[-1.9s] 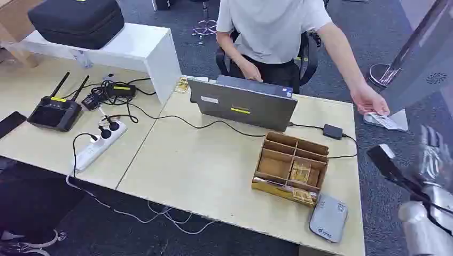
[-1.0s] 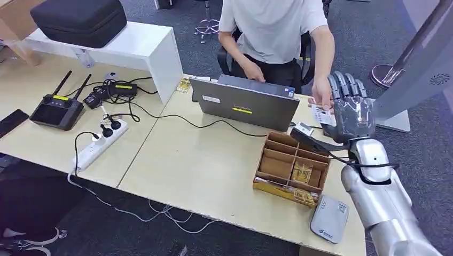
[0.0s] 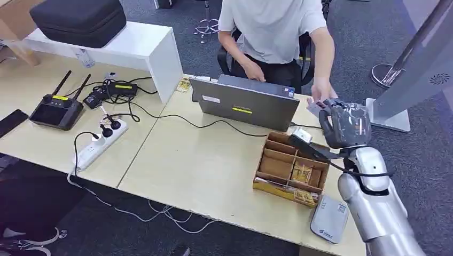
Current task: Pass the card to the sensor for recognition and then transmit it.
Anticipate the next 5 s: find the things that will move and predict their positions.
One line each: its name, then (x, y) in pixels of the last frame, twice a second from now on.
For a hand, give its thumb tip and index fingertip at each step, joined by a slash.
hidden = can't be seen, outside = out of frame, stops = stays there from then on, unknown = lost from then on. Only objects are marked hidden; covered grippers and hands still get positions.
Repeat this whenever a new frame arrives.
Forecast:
white card: (319, 110) (333, 143) (365, 183) (376, 209) (369, 218) (355, 222) (340, 223) (330, 206) (336, 165) (344, 83) (336, 77)
robot hand: (322, 112)/(323, 103) (336, 147)/(339, 140) (371, 190)/(374, 184) (382, 215)/(386, 210) (373, 223)/(376, 218) (359, 226)/(363, 220) (344, 227)/(346, 220) (333, 211)/(335, 205) (341, 170)/(344, 163) (347, 86)/(352, 76) (344, 80)/(352, 56)
human hand on the right: (323, 103)/(316, 102) (275, 80)/(276, 84) (267, 74)/(269, 79) (269, 73)/(272, 78) (270, 73)/(272, 78) (269, 71)/(271, 77) (268, 71)/(271, 77) (269, 73)/(271, 78) (271, 72)/(274, 77) (329, 82)/(325, 93) (331, 88)/(333, 100)

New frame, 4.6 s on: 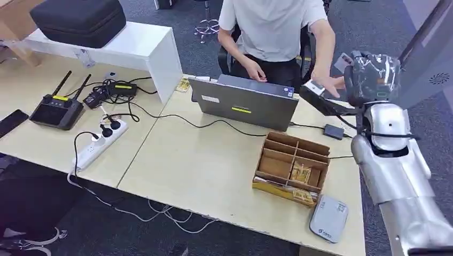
white card: (345, 64) (334, 80) (322, 96) (315, 104) (312, 106) stops
robot hand: (348, 68)/(353, 57) (344, 83)/(351, 56) (339, 99)/(349, 55) (315, 155)/(326, 112) (290, 218)/(301, 181) (282, 240)/(293, 203) (278, 226)/(277, 190) (276, 212)/(276, 176) (289, 211)/(292, 173) (298, 214)/(303, 177) (297, 212)/(301, 179)
human hand on the right: (343, 84)/(338, 97) (329, 89)/(332, 100) (314, 93)/(327, 104) (307, 95)/(321, 107) (292, 88)/(300, 100) (264, 76)/(266, 81) stops

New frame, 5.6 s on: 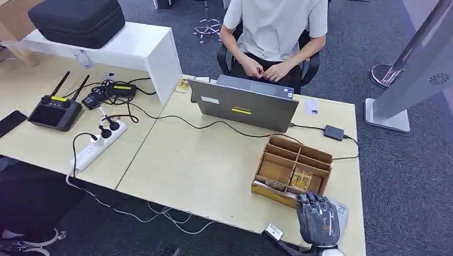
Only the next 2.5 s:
cardboard organizer box: (292, 173) (293, 178) (294, 173) (295, 164) stops
robot hand: (300, 206)/(300, 196) (298, 206)/(297, 197) (305, 186)/(305, 177) (324, 132)/(327, 121) (339, 100)/(345, 83) (340, 107)/(352, 80)
human hand on the right: (263, 74)/(267, 79) (265, 73)/(269, 78) (286, 70)/(286, 78) (323, 77)/(317, 89) (336, 86)/(334, 94) (334, 82)/(338, 81)

